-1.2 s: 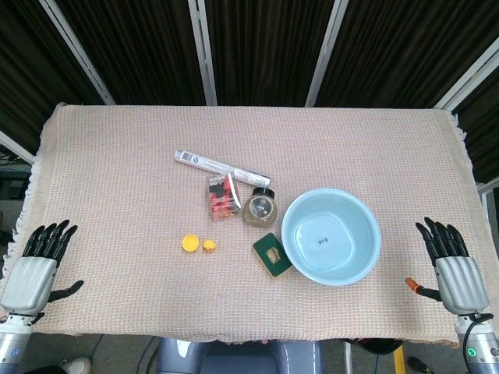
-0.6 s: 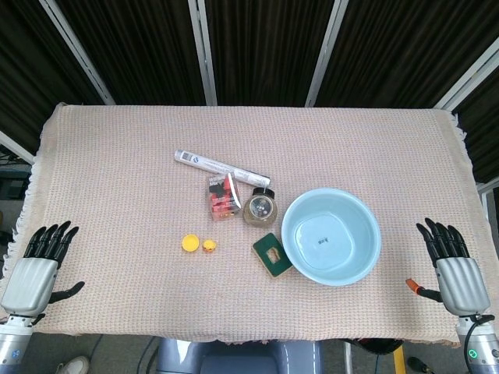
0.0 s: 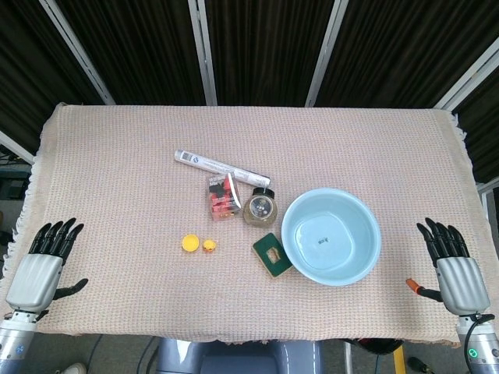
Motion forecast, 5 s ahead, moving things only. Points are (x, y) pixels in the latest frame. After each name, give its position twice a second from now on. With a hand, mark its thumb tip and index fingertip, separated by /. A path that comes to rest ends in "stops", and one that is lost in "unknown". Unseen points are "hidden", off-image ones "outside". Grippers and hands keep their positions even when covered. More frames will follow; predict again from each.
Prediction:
small yellow toy chick: (209, 245) (209, 245) (209, 245) (209, 245) (209, 245) (209, 245) (205, 242) (200, 237) (188, 239) stops
left robot hand: (87, 280)/(83, 224) (130, 266)/(133, 223) (183, 256)/(188, 234) (211, 254)/(215, 236) (212, 252)/(215, 237) (211, 251)/(213, 239) (206, 247)/(209, 235) (201, 243)/(204, 230) (189, 245)/(191, 233) (189, 246)/(191, 235) (193, 245)/(198, 219)

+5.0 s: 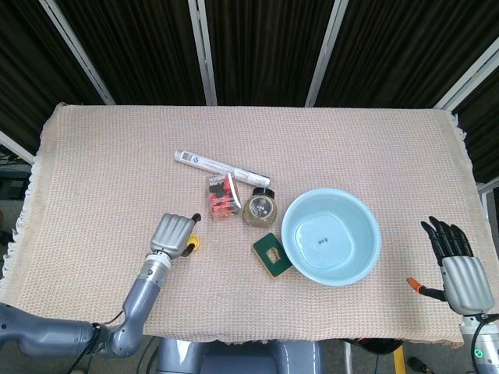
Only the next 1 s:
left robot hand: (193, 245)/(198, 219) (145, 249)/(150, 205) (83, 274)/(75, 218)

